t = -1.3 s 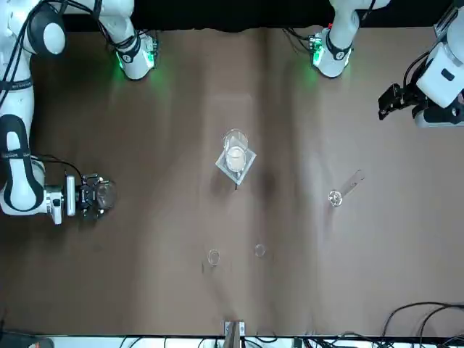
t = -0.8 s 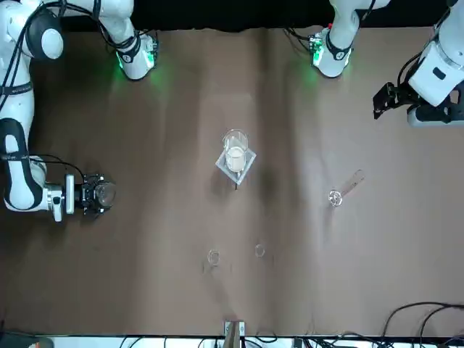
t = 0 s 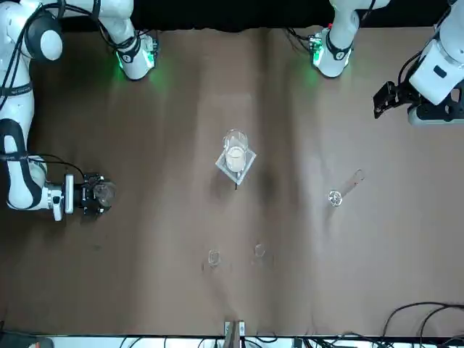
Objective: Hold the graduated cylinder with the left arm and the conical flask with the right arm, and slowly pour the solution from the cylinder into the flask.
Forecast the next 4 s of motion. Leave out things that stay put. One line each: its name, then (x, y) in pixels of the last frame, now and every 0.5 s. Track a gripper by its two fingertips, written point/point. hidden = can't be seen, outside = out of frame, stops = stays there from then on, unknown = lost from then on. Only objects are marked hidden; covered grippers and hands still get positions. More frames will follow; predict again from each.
left gripper: (106, 180)/(105, 209) (104, 179)/(104, 209) (91, 178)/(87, 209) (84, 184)/(80, 212) (81, 182)/(77, 210) (84, 170)/(73, 198) (88, 155)/(69, 178) (80, 136)/(53, 152) (72, 123)/(42, 133)

